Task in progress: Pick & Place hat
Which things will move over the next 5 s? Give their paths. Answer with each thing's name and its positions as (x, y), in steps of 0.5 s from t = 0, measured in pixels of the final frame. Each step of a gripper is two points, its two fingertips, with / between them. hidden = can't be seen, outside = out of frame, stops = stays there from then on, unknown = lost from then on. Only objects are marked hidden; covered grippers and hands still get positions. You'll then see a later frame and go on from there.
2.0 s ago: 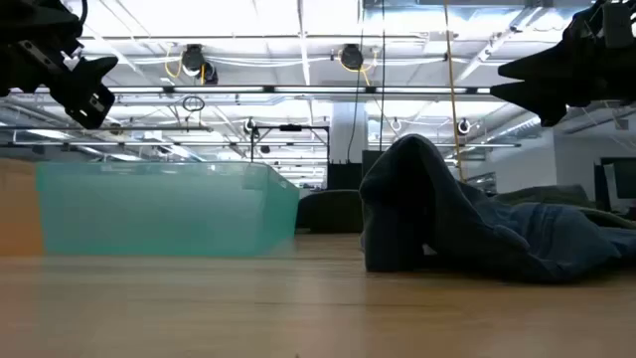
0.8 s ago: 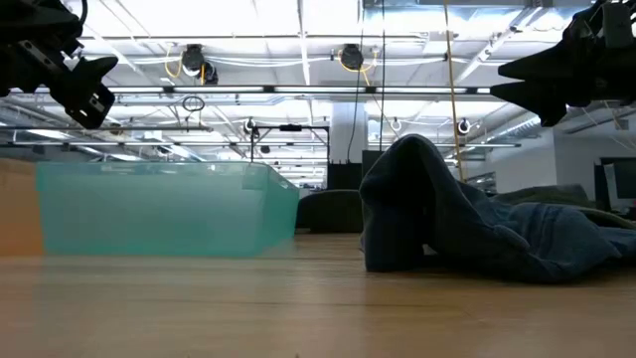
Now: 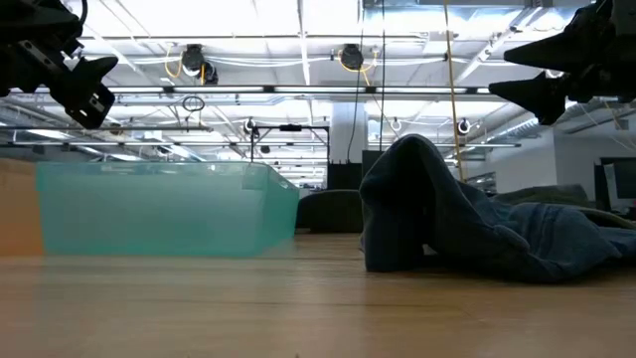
robot's right gripper: (500, 81)/(488, 106) (491, 21)/(482, 49) outside/(480, 13) outside outside/(490, 11) (494, 30)/(501, 56) (498, 72)/(511, 85) (482, 87)/(492, 93) (484, 109)/(496, 113) (469, 118)/(481, 120) (477, 144)/(489, 145)

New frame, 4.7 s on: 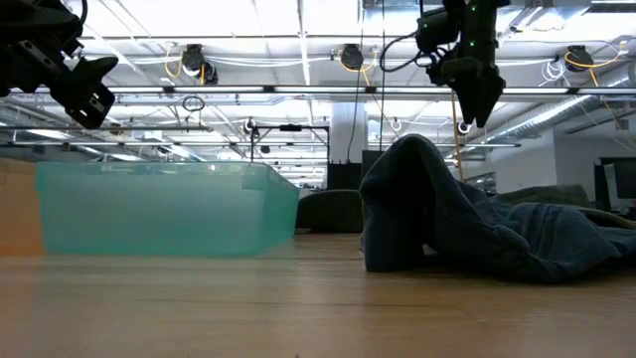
dark navy beanie: hidden hidden hidden hidden hidden hidden hidden (474, 142) (447, 83) (411, 26) hidden
robot's right gripper: (472, 128)/(483, 130) (475, 155)/(486, 155) (480, 183)/(491, 182) (483, 211)/(494, 209) (486, 213)/(493, 209) (491, 209)/(491, 209) (486, 187)/(486, 187) (482, 129)/(482, 129) (464, 68)/(464, 68) outside outside

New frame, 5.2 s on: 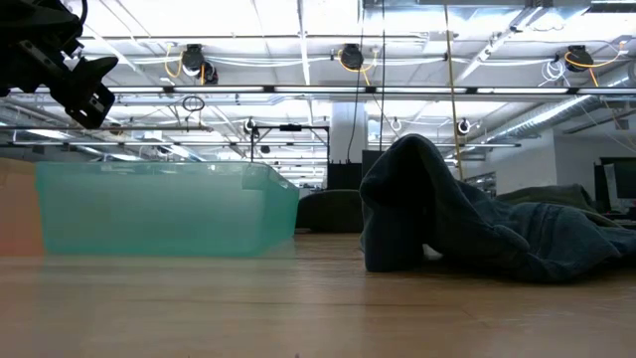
robot's left gripper: (116, 63)/(75, 22) (116, 63)/(75, 21) (119, 6)/outside outside outside outside outside outside outside outside outside

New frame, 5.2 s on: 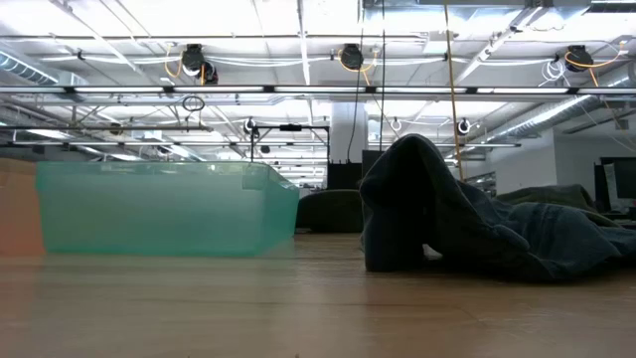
dark navy beanie: hidden (165, 18) (107, 39) (76, 63) (64, 89) (52, 115) (54, 132) (65, 144) (75, 156) (79, 168) (79, 181)
robot's left gripper: outside outside outside outside outside (29, 61)/(25, 57) (70, 107)/(67, 105) (122, 91)/(120, 89) (140, 116)/(139, 114) (151, 125)/(150, 123) (135, 150)/(143, 126)

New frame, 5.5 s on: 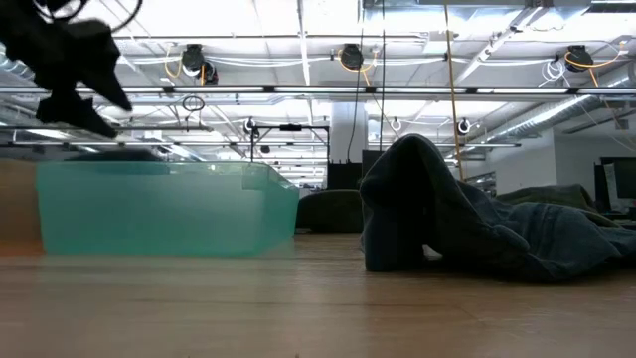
dark navy beanie: (79, 193) (79, 195) (78, 198) (77, 198) (77, 200) (70, 205) stops
robot's left gripper: (117, 136)/(134, 110) (124, 103)/(139, 65) (119, 137)/(149, 106) (135, 150)/(167, 121) (96, 175)/(131, 160) (51, 174)/(89, 175) (48, 179)/(71, 181) (93, 148)/(118, 138) (161, 88)/(183, 49) outside outside
robot's right gripper: outside outside outside outside outside outside outside outside outside outside outside/(389, 21)

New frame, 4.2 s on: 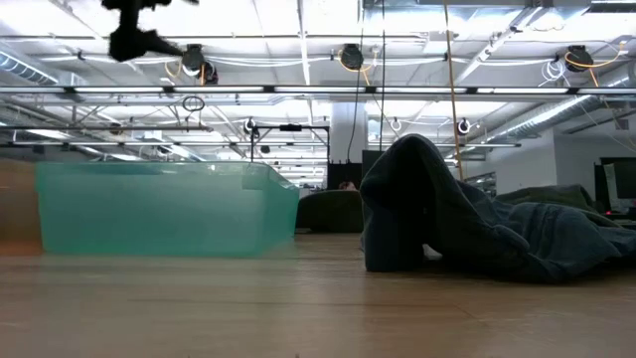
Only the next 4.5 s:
blue denim bucket hat: (482, 221) (482, 221) (482, 221) (482, 221) (482, 221) (482, 221) (482, 221) (482, 221) (476, 210) (470, 199)
robot's left gripper: (189, 54)/(200, 2) outside outside outside outside outside outside outside outside outside
robot's right gripper: outside outside (396, 10)/(394, 53) (393, 73)/(393, 116) (386, 126)/(387, 164) (389, 175)/(394, 210) (402, 188)/(402, 228) (417, 183)/(410, 227) (420, 199)/(419, 203) (443, 134)/(443, 134)

